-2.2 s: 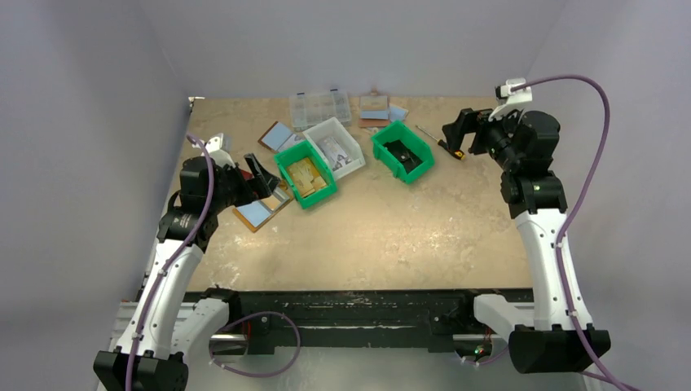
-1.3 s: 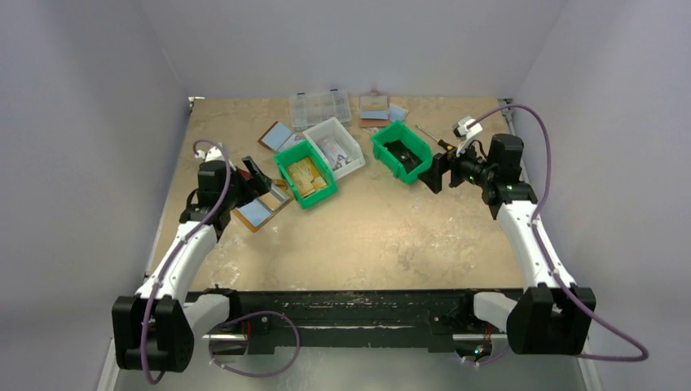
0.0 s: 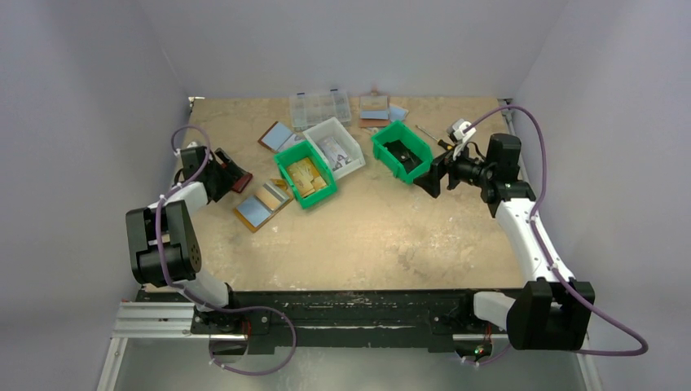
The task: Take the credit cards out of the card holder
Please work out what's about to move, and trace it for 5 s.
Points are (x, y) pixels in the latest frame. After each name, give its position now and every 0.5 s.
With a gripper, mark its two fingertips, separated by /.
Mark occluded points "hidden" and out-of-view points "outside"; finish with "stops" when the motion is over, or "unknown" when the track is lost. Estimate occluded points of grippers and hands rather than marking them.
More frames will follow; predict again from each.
red card holder: (236, 177) (234, 175) (230, 172) (230, 156) (284, 161) (331, 197) (370, 235) (380, 244) (380, 244) (380, 244) hidden
left gripper: (219, 150)/(242, 175) (230, 171)/(240, 181) (228, 174)/(233, 179) (234, 164)/(237, 169) (280, 174)/(282, 179) (323, 208)/(325, 214) (361, 243)/(363, 248) (370, 246)/(374, 254) (370, 238)/(376, 249) (375, 234)/(382, 247) (382, 235)/(391, 245)
right gripper: (428, 193)/(450, 189) (428, 193)/(450, 189) (428, 193)/(450, 189) (428, 194)/(450, 190) (425, 202)/(449, 198) (420, 213)/(438, 197) (414, 224)/(423, 194) (406, 225)/(416, 201) (396, 222)/(412, 211) (390, 222)/(410, 219) (390, 219)/(409, 219)

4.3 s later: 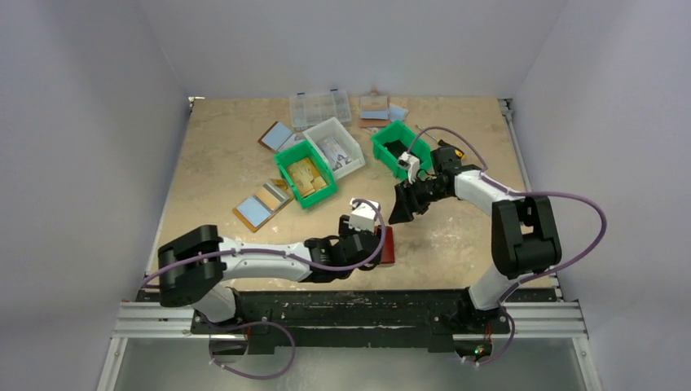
left gripper: (373, 234)/(379, 247) (380, 235)/(388, 246) (387, 235)/(398, 244) (393, 235)/(406, 243) (389, 235)/(402, 243) (385, 234)/(398, 240) (384, 233)/(397, 239) (384, 231)/(401, 237) (384, 231)/(400, 237) (383, 233)/(397, 238) (374, 237)/(382, 241)
right gripper: (390, 223)/(410, 219) (390, 220)/(410, 219) (390, 217)/(409, 219) (390, 214)/(408, 218) (389, 214)/(407, 219) (384, 216)/(402, 223) (382, 217)/(399, 224) (381, 217)/(398, 225) (381, 217)/(398, 225) (381, 218)/(398, 225) (378, 225)/(392, 226)

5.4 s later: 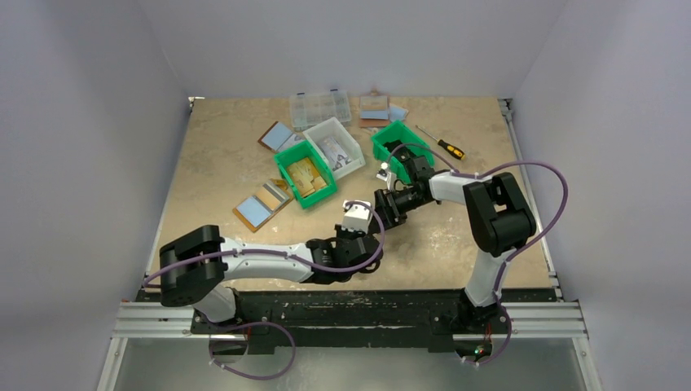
red card holder: hidden hidden hidden (360, 248) (360, 248) (360, 248) (360, 248) (356, 247) (352, 243) (349, 241) (346, 241)
left gripper: (366, 237)/(373, 241) (366, 237)/(373, 241) (354, 241)/(357, 246) (341, 245)/(342, 252) (338, 247)/(338, 254) (342, 246)/(343, 254) (347, 244)/(348, 254) (344, 241)/(344, 251) (340, 235)/(338, 244) (334, 234)/(332, 241) (328, 235)/(327, 241)
right gripper: (375, 227)/(389, 228) (377, 231)/(390, 231) (377, 227)/(394, 227) (378, 223)/(398, 222) (378, 223)/(400, 221) (379, 224)/(401, 223) (380, 226)/(402, 225) stops

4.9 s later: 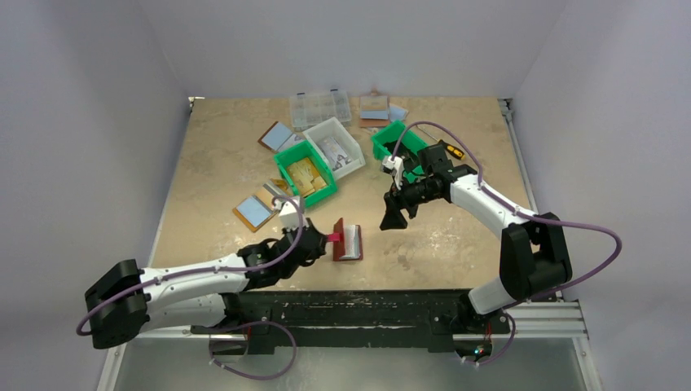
red card holder: (347, 241) (345, 242) (343, 242) (341, 243) (339, 244) (338, 244) stops
left gripper: (328, 235)/(327, 241) (330, 235)/(328, 242) (333, 235)/(329, 243) (335, 234)/(330, 244) (337, 234)/(331, 245) (339, 234)/(332, 246) (341, 233)/(333, 247) (334, 229)/(330, 241) (356, 230)/(349, 240) (355, 233)/(346, 242) (342, 242)/(336, 251)

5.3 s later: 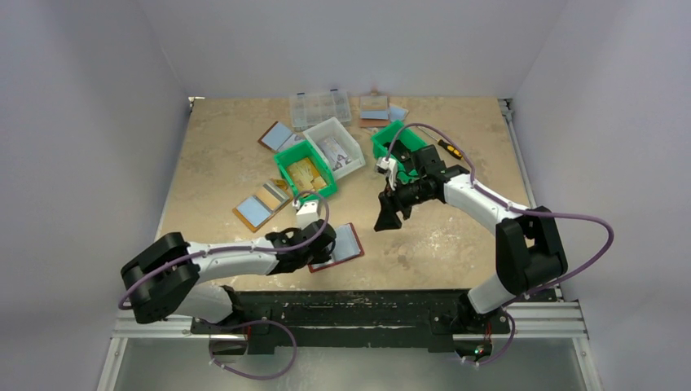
left gripper: (333, 249)/(328, 258) (329, 249)/(326, 258) (332, 249)/(329, 258) (334, 248)/(331, 257) (335, 248)/(331, 257) (335, 250)/(330, 260) (336, 255)/(326, 269) (337, 258)/(324, 274) (337, 258)/(323, 273) (326, 258)/(317, 270) (326, 251)/(317, 264)
right gripper: (375, 230)/(399, 227) (349, 234)/(372, 229) (345, 236)/(365, 231) (347, 235)/(366, 230) (347, 236)/(367, 230) (342, 240)/(360, 234) (337, 244)/(353, 237) (335, 248)/(352, 240) (335, 250)/(353, 242) (339, 249)/(351, 244) (342, 248)/(350, 244)

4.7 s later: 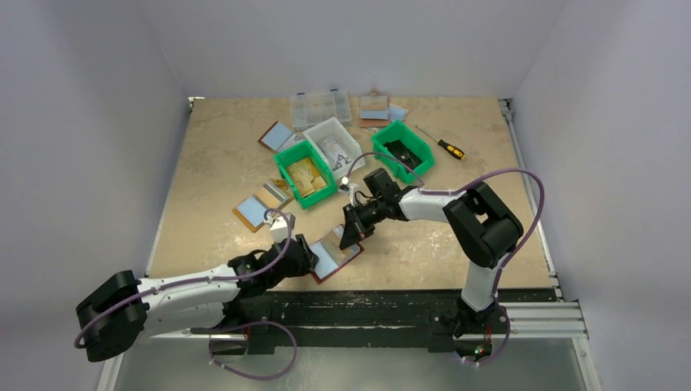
red card holder: (334, 253) (334, 253) (336, 249) (339, 243) stops
left gripper: (317, 258)/(312, 269) (334, 245)/(322, 259) (338, 241)/(326, 256) (330, 243)/(322, 256) (333, 242)/(322, 256) (334, 243)/(322, 257) (331, 244)/(322, 258) (325, 246)/(318, 258) (328, 245)/(317, 259) (332, 245)/(321, 258) (335, 245)/(325, 256)
right gripper: (341, 248)/(349, 245) (343, 247)/(350, 243) (346, 243)/(353, 239) (347, 240)/(356, 236) (345, 242)/(359, 236) (342, 245)/(360, 238) (339, 251)/(359, 242) (340, 246)/(361, 237) (347, 241)/(368, 233) stops

